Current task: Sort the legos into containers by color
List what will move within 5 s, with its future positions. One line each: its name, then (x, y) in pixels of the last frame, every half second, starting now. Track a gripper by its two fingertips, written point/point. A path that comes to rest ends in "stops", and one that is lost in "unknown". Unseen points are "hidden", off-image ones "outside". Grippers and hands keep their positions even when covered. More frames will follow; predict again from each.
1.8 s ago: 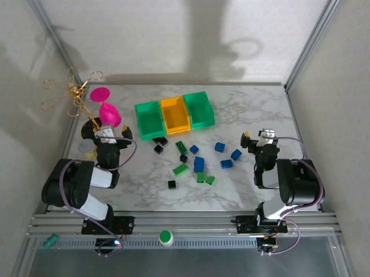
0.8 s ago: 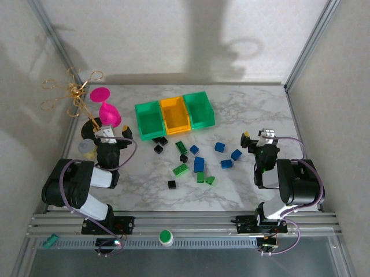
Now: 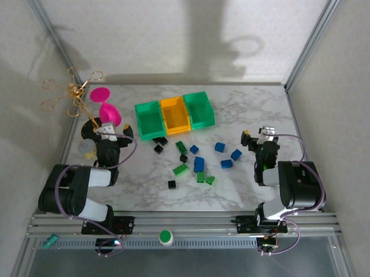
robot's left gripper: (105, 129)/(125, 125) (101, 125)/(121, 120) (101, 133)/(120, 126) (116, 141)/(135, 136) (142, 149)/(161, 147) (152, 150)/(169, 150) (154, 146)/(168, 147) (156, 148)/(165, 148) (156, 149)/(163, 149) (152, 122)/(159, 122) (147, 117)/(155, 116)
robot's right gripper: (248, 131)/(267, 133) (258, 118)/(277, 126) (257, 120)/(274, 129) (242, 126)/(259, 133) (210, 142)/(227, 146) (201, 145)/(218, 149) (200, 142)/(217, 146) (201, 143)/(218, 147) (201, 137)/(219, 141) (206, 121)/(224, 127) (208, 114)/(225, 118)

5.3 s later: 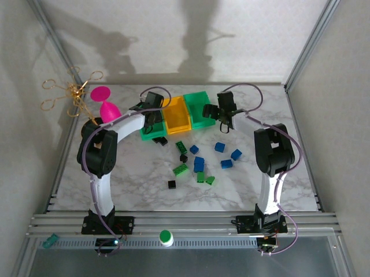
green plastic bin: (150, 120) (151, 120) (156, 118) (163, 114) stops
yellow plastic bin: (176, 115) (176, 115) (181, 114) (189, 114) stops
green plastic bin: (199, 110) (200, 110) (206, 111) (214, 114) stops
robot's left gripper: (147, 117)/(156, 116) (147, 117)/(156, 116) (148, 117)/(158, 115) (153, 111)/(164, 108) (155, 132)/(169, 129) (157, 143)/(172, 135) (159, 142)/(173, 134) (162, 140)/(172, 134) (163, 143)/(170, 139) stops
robot's right gripper: (207, 111)/(224, 114) (209, 109)/(218, 110) (214, 109)/(216, 109) (226, 115)/(227, 116) (224, 112)/(233, 114) (217, 125)/(232, 128) (216, 129)/(233, 134) stops

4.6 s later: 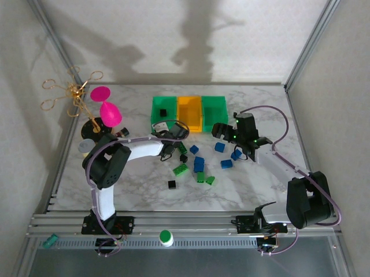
robot's left gripper: (164, 143)/(170, 140) (161, 138)/(167, 136) (160, 118)/(166, 116) (160, 117)/(167, 116) (158, 116)/(167, 115) (145, 135)/(155, 131) (147, 140)/(158, 134) (153, 140)/(164, 134) (155, 140)/(163, 136) (155, 139)/(161, 137) (154, 141)/(159, 139)
robot's right gripper: (216, 129)/(233, 134) (209, 131)/(227, 135) (201, 133)/(218, 137) (202, 132)/(219, 136) (200, 132)/(217, 135) (192, 141)/(210, 143) stops

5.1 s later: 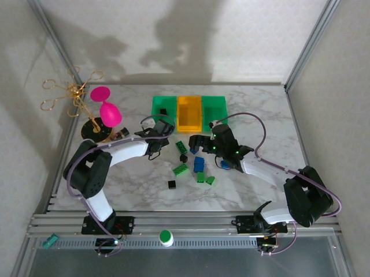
robot's left gripper: (154, 141)/(159, 138) (160, 119)/(166, 116) (160, 117)/(167, 115) (159, 114)/(168, 112) (159, 119)/(169, 117) (173, 148)/(185, 148) (179, 159)/(190, 160) (179, 155)/(190, 156) (180, 155)/(188, 156) (179, 153)/(187, 154) (167, 126)/(175, 125)
robot's right gripper: (192, 140)/(209, 142) (193, 136)/(210, 139) (194, 134)/(211, 138) (195, 133)/(212, 137) (198, 136)/(215, 140) (203, 154)/(220, 157) (210, 156)/(226, 161) (211, 155)/(228, 161) (211, 155)/(228, 161) (211, 154)/(227, 160) (204, 146)/(220, 151)

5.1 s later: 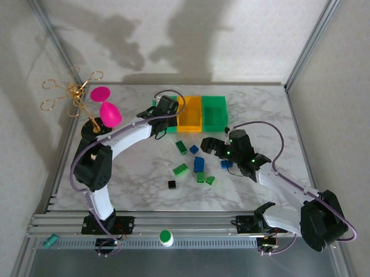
robot's left gripper: (164, 118)/(172, 117) (161, 117)/(168, 116) (160, 116)/(168, 115) (153, 118)/(163, 116) (157, 149)/(167, 147) (164, 172)/(177, 170) (168, 183)/(179, 182) (169, 183)/(176, 182) (171, 175)/(178, 175) (164, 131)/(171, 130) (162, 116)/(168, 114)
robot's right gripper: (203, 143)/(218, 148) (201, 142)/(216, 147) (199, 139)/(215, 144) (200, 141)/(216, 146) (201, 152)/(217, 155) (200, 161)/(216, 164) (201, 160)/(217, 163) (201, 160)/(217, 163) (201, 157)/(216, 160) (199, 151)/(214, 155) (198, 146)/(214, 150)

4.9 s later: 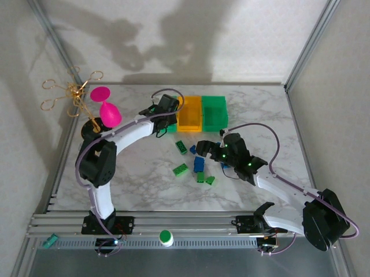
robot's left gripper: (163, 117)/(169, 115) (162, 111)/(167, 110) (161, 109)/(168, 107) (159, 107)/(168, 104) (148, 125)/(161, 121) (140, 141)/(158, 137) (133, 144)/(151, 138) (122, 145)/(141, 137) (122, 149)/(140, 140) stops
robot's right gripper: (198, 146)/(213, 150) (197, 146)/(213, 150) (197, 146)/(213, 150) (197, 150)/(214, 153) (183, 165)/(200, 166) (171, 175)/(187, 176) (167, 167)/(184, 169) (166, 163)/(183, 163) (161, 162)/(180, 162) (174, 166)/(188, 166) (174, 166)/(184, 165)

